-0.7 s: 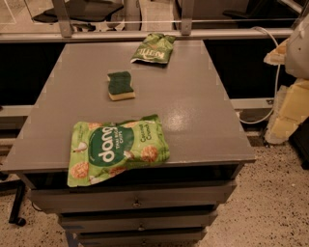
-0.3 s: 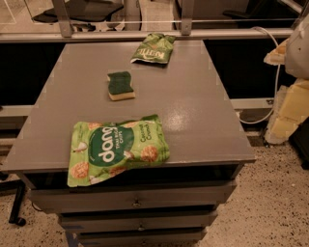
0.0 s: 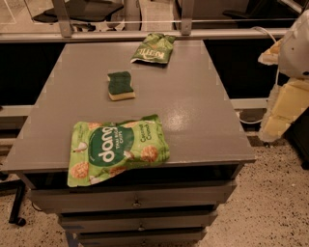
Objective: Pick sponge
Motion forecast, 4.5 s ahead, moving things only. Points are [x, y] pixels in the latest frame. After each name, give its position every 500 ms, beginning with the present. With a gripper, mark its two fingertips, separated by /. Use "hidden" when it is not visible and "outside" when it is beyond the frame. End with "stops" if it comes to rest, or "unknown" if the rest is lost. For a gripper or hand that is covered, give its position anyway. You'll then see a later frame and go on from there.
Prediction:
robot gripper with yellow fingers: [265, 138]/[260, 59] [214, 121]/[218, 52] [166, 102]/[179, 42] [160, 99]/[175, 42] [134, 99]/[157, 48] [106, 101]/[135, 58] [94, 106]/[124, 67] [99, 104]/[127, 71] [104, 101]/[123, 74] [106, 98]/[118, 77]

